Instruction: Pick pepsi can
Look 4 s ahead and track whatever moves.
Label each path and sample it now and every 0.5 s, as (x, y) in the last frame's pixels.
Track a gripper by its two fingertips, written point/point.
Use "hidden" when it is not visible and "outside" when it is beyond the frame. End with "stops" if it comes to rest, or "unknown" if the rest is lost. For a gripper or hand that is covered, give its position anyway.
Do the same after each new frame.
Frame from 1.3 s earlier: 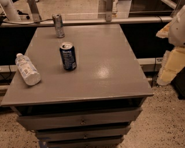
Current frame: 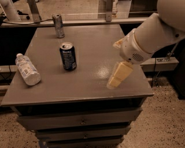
blue Pepsi can: (68, 56) (68, 56) (68, 56) (68, 56) (68, 56) (68, 56) (68, 56) (69, 54) (74, 42)
robot gripper: (110, 87)/(114, 45) (97, 87)/(104, 48) (85, 84)/(96, 48) (74, 78)/(87, 45) (63, 72)/(79, 43) (55, 67)/(70, 44) (53, 64)/(63, 47) (56, 59)/(62, 47) (62, 47)/(67, 35)

